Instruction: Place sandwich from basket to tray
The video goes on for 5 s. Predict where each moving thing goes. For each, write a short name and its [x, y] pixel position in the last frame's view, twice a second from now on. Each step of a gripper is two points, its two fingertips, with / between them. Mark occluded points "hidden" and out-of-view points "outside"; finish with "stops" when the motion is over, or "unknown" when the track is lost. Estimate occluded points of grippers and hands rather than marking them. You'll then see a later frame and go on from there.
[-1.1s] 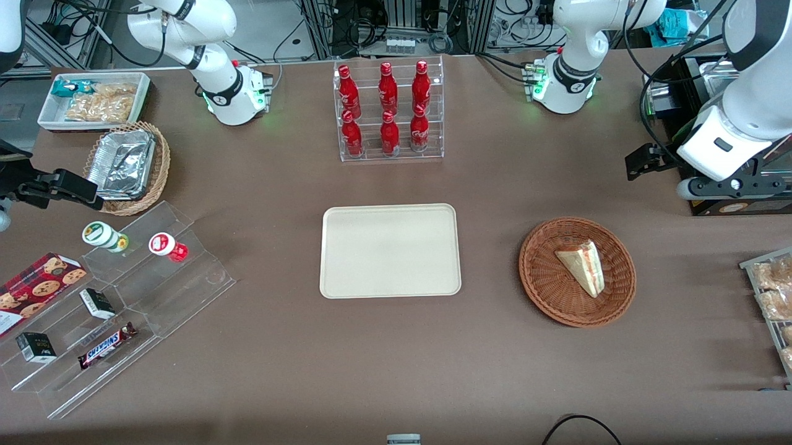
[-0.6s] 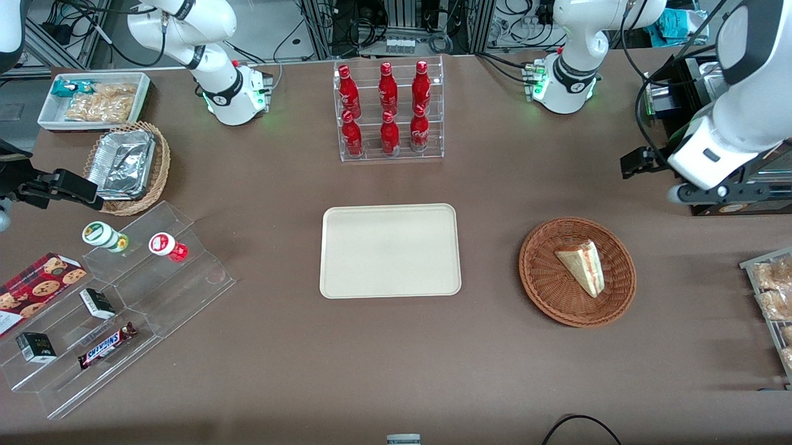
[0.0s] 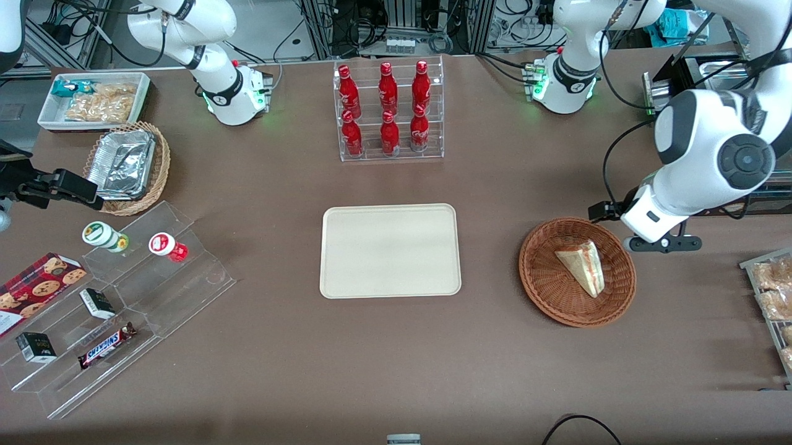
triangular sandwich: [583, 266] [583, 266] [583, 266] [583, 266] [584, 267] [533, 262] [483, 257] [435, 253] [408, 247] [389, 244] [389, 244]
gripper: [595, 219]/[635, 218] [583, 240]/[618, 232] [580, 261]/[604, 241] [573, 266]/[592, 246] [580, 261]/[586, 254] [560, 248]/[565, 246] [499, 245]/[504, 244] [432, 238]/[437, 237] [392, 232]/[397, 231] [383, 231]/[394, 230] [381, 233]/[415, 227]

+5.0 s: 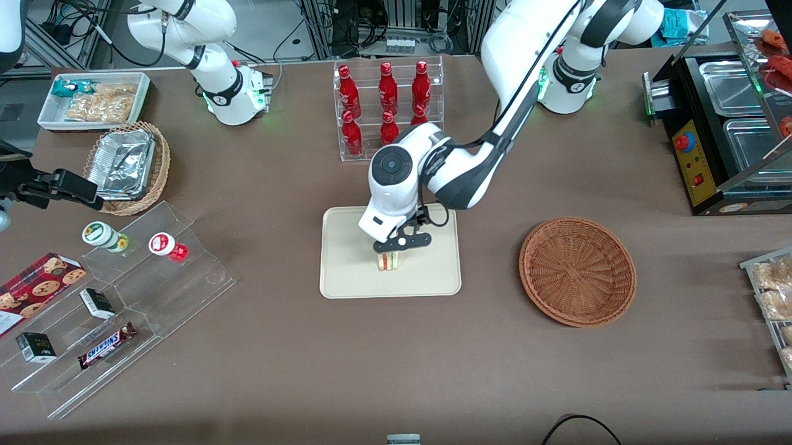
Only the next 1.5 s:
gripper: [381, 233]/[415, 227] [421, 236]/[456, 223] [487, 238]/[524, 228] [550, 217]/[590, 212]

